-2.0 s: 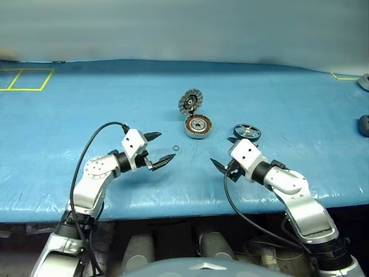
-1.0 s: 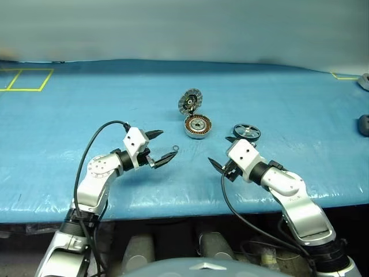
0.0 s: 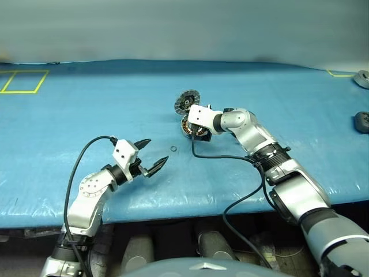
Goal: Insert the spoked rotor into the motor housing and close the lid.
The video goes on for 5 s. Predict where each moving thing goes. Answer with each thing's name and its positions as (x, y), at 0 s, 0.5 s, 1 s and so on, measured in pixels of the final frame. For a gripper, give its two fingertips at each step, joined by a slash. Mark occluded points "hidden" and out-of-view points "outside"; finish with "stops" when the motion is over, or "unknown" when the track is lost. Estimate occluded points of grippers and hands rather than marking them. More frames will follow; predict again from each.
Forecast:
round motor housing with copper coils: (194, 126) (194, 126) (194, 126) (193, 126) (193, 126) (197, 135) (202, 146) (205, 154) stops
round silver motor lid: (187, 102) (186, 101) (186, 103) (187, 105) (187, 107) (192, 112) (200, 121) (207, 128) (208, 126) stops
left gripper: (152, 140)/(169, 156) (152, 140)/(170, 157) (154, 140)/(172, 157) (155, 142)/(172, 159) (156, 144)/(173, 161) (159, 144)/(176, 161) (162, 144)/(178, 162) (165, 145)/(180, 162) (164, 147)/(180, 164) (166, 148)/(182, 165) (161, 137)/(177, 152)
right gripper: (190, 136)/(197, 114) (191, 140)/(199, 115) (191, 141)/(198, 116) (191, 141)/(197, 116) (190, 140)/(195, 115) (192, 148)/(200, 124) (195, 158)/(207, 134) (197, 166)/(211, 143) (194, 168)/(209, 140) (187, 171)/(197, 148) (212, 167)/(231, 158)

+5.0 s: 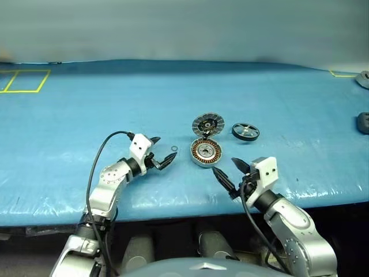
small metal washer: (175, 148) (175, 148) (175, 148) (175, 148) (177, 147) (180, 146) (190, 144) (206, 151) (209, 152) stops
left gripper: (161, 137)/(177, 152) (166, 138)/(181, 152) (171, 137)/(184, 152) (170, 138)/(183, 154) (174, 140)/(183, 152) (179, 140)/(184, 149) (190, 140)/(193, 147) (204, 147)/(207, 153) (207, 148)/(210, 154) (209, 149)/(212, 155) (210, 150)/(213, 155)
right gripper: (212, 167)/(231, 158) (210, 169)/(231, 159) (205, 170)/(226, 159) (205, 170)/(226, 159) (207, 170)/(228, 158) (208, 170)/(229, 159) (208, 174)/(230, 163) (210, 177)/(232, 167) (211, 177)/(233, 167) (209, 180)/(231, 171) (208, 181)/(230, 172)

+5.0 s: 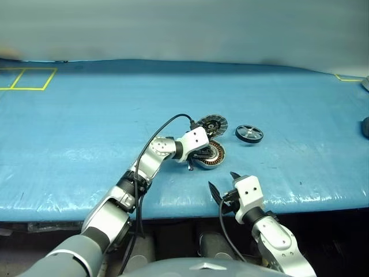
left gripper: (210, 150)/(213, 155) (210, 146)/(214, 156) (200, 143)/(205, 154) (186, 141)/(190, 151) (183, 145)/(188, 155) (182, 147)/(188, 157) (186, 148)/(192, 159) (186, 148)/(191, 159) stops
right gripper: (208, 181)/(230, 172) (209, 182)/(231, 172) (207, 174)/(224, 165) (205, 154)/(213, 149) (209, 146)/(212, 145) (207, 154)/(209, 153) (205, 150)/(207, 148) (205, 147)/(208, 145) (202, 148)/(204, 146) (201, 143)/(204, 141) (236, 135)/(239, 134)

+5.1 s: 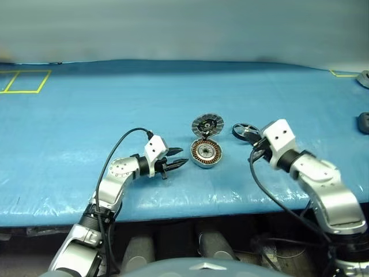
spoked rotor with black rim: (246, 133) (248, 133) (248, 133) (249, 134) (249, 136) (245, 142) (239, 155) (230, 152) (221, 149) (216, 149) (213, 150)
left gripper: (183, 149)/(189, 159) (184, 147)/(190, 157) (184, 151)/(190, 161) (185, 154)/(191, 164) (188, 155)/(194, 165) (187, 153)/(193, 163) (182, 148)/(189, 158) (183, 148)/(189, 158) (184, 148)/(189, 159) stops
right gripper: (243, 134)/(246, 132) (243, 129)/(246, 126) (247, 132)/(251, 123) (248, 137)/(253, 125) (246, 143)/(252, 130) (242, 148)/(248, 135) (237, 163)/(243, 148) (227, 160)/(234, 146) (218, 157)/(225, 144) (214, 157)/(221, 143) (211, 157)/(219, 141)

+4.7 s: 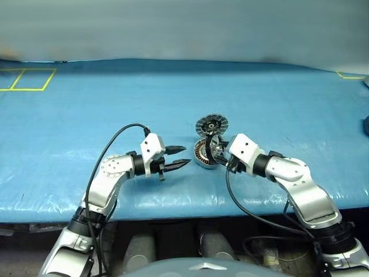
round silver motor lid: (212, 125) (212, 125) (212, 125) (212, 125) (212, 125) (213, 126) (214, 127) (215, 139) (213, 150) stops
left gripper: (186, 148)/(191, 160) (187, 149)/(191, 161) (187, 149)/(192, 161) (187, 149)/(192, 160) (183, 142)/(189, 151) (182, 123)/(187, 128) (202, 113)/(204, 115) (219, 131)/(221, 134) (223, 150)/(224, 152) (223, 141)/(224, 144) (199, 150)/(199, 153)
right gripper: (213, 158)/(220, 143) (210, 157)/(219, 140) (207, 151)/(214, 139) (206, 144)/(209, 142) (205, 150)/(208, 148) (205, 160)/(208, 158) (207, 172)/(209, 170) (210, 178)/(212, 176) (213, 178)/(215, 176) (212, 173)/(216, 170) (203, 161)/(215, 152)

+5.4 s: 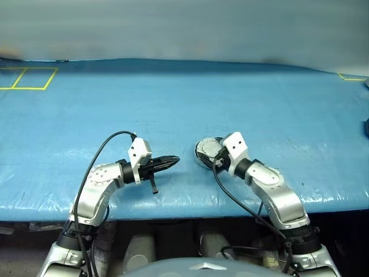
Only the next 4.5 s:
round motor housing with copper coils: (210, 154) (206, 154) (203, 154) (203, 152) (202, 152) (204, 155) (205, 157) (206, 157) stops
round silver motor lid: (212, 149) (207, 151) (203, 151) (203, 150) (202, 150) (204, 152) (205, 154) (206, 155) stops
left gripper: (179, 158)/(180, 160) (182, 157)/(182, 159) (184, 157)/(184, 160) (183, 157)/(184, 159) (183, 153)/(183, 155) (183, 144)/(184, 147) (191, 155)/(192, 158) (194, 151)/(195, 153) stops
right gripper: (196, 152)/(214, 138) (195, 153)/(211, 140) (193, 151)/(208, 141) (192, 149)/(208, 139) (191, 148)/(206, 139) (193, 152)/(208, 142) (194, 155)/(208, 144) (196, 155)/(210, 144) (193, 158)/(211, 146) (197, 151)/(219, 140)

